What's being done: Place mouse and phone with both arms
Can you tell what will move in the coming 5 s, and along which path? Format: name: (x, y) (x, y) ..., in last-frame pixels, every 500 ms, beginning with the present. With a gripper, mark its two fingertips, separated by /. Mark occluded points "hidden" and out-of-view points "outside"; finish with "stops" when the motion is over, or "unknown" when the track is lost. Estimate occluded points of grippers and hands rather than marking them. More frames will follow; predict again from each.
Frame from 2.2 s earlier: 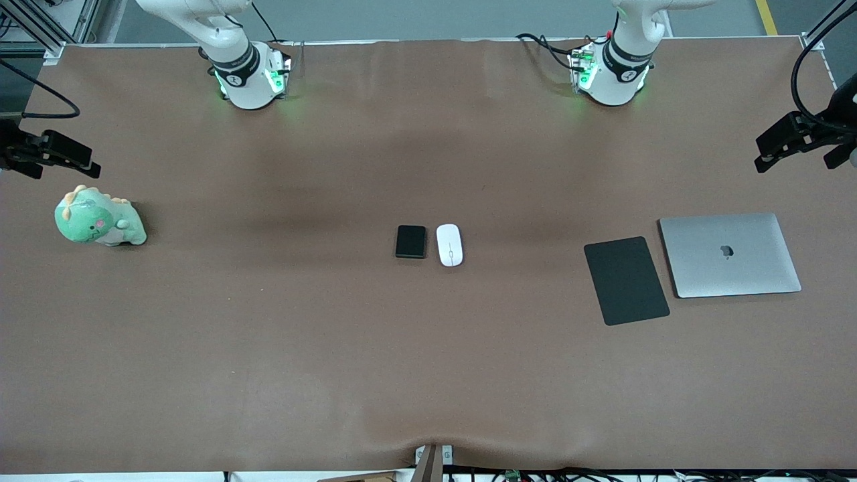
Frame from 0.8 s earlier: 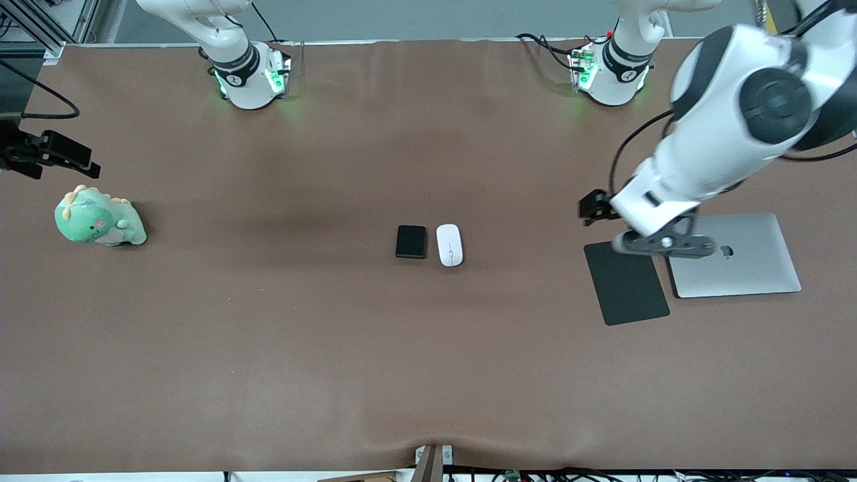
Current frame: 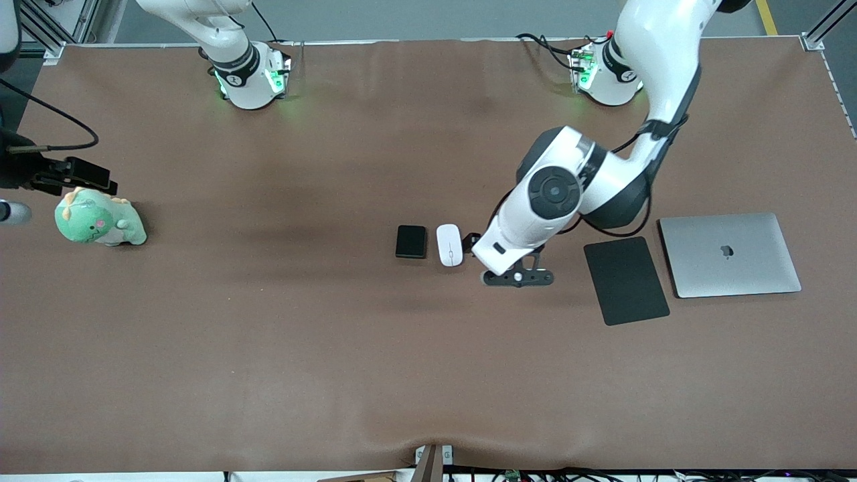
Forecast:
white computer mouse: (450, 245) hidden hidden hidden hidden hidden hidden hidden hidden (640, 277) (633, 278)
robot's left gripper: (474, 253)/(514, 253) (450, 254)/(488, 256) (435, 243)/(468, 242) (436, 247)/(466, 244) (434, 246)/(461, 244) (441, 248)/(462, 246) (500, 270)/(524, 265) (583, 285)/(608, 280) (634, 284)/(658, 279) (632, 283)/(654, 278) (622, 282)/(643, 278)
robot's right gripper: (65, 191)/(115, 190) (89, 196)/(139, 193) (127, 202)/(176, 195) (158, 209)/(204, 204) (200, 213)/(247, 210) (254, 215)/(299, 214) (297, 220)/(341, 220) (332, 228)/(373, 228) (361, 238)/(399, 237) (376, 245)/(412, 245) (389, 245)/(424, 246)

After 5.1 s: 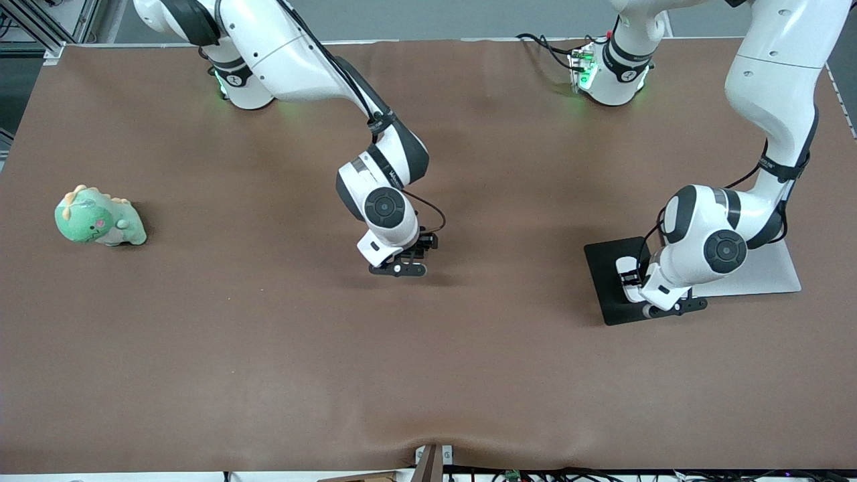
small black phone: (411, 241) hidden hidden hidden hidden (328, 284) (289, 279) (252, 269) (222, 255) (200, 240) (195, 230)
robot's left gripper: (620, 283)/(642, 279) (617, 285)/(639, 282) (620, 296)/(655, 291) (667, 306)/(708, 298) (703, 282)/(752, 272) (723, 230)/(778, 219) (732, 201)/(789, 189) (730, 195)/(788, 183) (729, 194)/(787, 182) (722, 177)/(783, 169) (718, 170)/(778, 163)
robot's right gripper: (391, 245)/(425, 246) (396, 238)/(429, 240) (398, 237)/(427, 239) (402, 242)/(429, 245) (392, 252)/(419, 258) (344, 267)/(372, 275) (278, 270)/(308, 274) (238, 263)/(266, 264) (210, 249)/(238, 250) (188, 233)/(214, 233) (184, 226)/(209, 226)

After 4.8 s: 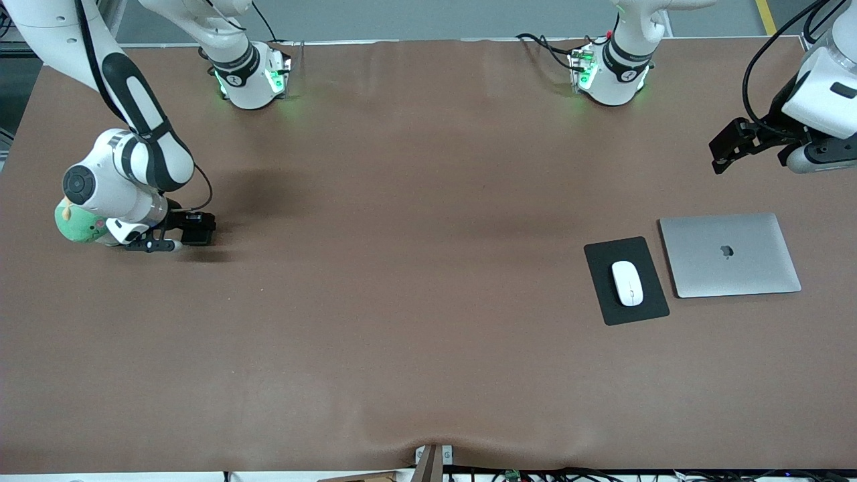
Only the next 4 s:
robot's right gripper: (186, 226)/(211, 226) (179, 225)/(204, 225) (179, 220)/(209, 220) (162, 226)/(194, 225) (125, 242)/(161, 237) (91, 247)/(138, 235) (50, 220)/(106, 205) (26, 168)/(85, 155) (42, 153)/(98, 144)

